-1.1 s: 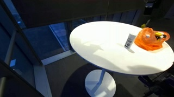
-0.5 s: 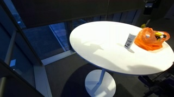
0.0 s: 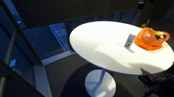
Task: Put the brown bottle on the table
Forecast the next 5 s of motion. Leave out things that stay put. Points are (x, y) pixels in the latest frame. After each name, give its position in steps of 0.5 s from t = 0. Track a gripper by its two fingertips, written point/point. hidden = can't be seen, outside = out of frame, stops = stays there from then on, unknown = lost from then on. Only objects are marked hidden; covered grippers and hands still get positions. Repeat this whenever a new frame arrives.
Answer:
black robot gripper: (140, 9)/(141, 5) (141, 4)/(146, 0) (149, 6)/(160, 3) (154, 14)/(167, 10) (155, 17)/(169, 13) (156, 20)/(170, 18) (157, 26)/(172, 26) (156, 29)/(170, 30) (154, 33)/(168, 34) (154, 34)/(166, 37) (154, 32)/(163, 35)

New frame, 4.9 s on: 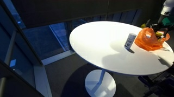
brown bottle with yellow cap: (155, 40) (154, 35) (149, 25) (143, 21) (135, 22) (132, 27) (132, 35) (132, 43) (132, 45) stops
black robot gripper: (155, 33)/(163, 37) (154, 28)/(161, 30) (150, 18)/(158, 20) (144, 12)/(152, 14) (137, 13)/(145, 16) (133, 18)/(141, 20) (133, 27)/(140, 28) (133, 36)/(139, 36) (133, 39)/(139, 39) (131, 39)/(141, 37) (131, 31)/(144, 29)

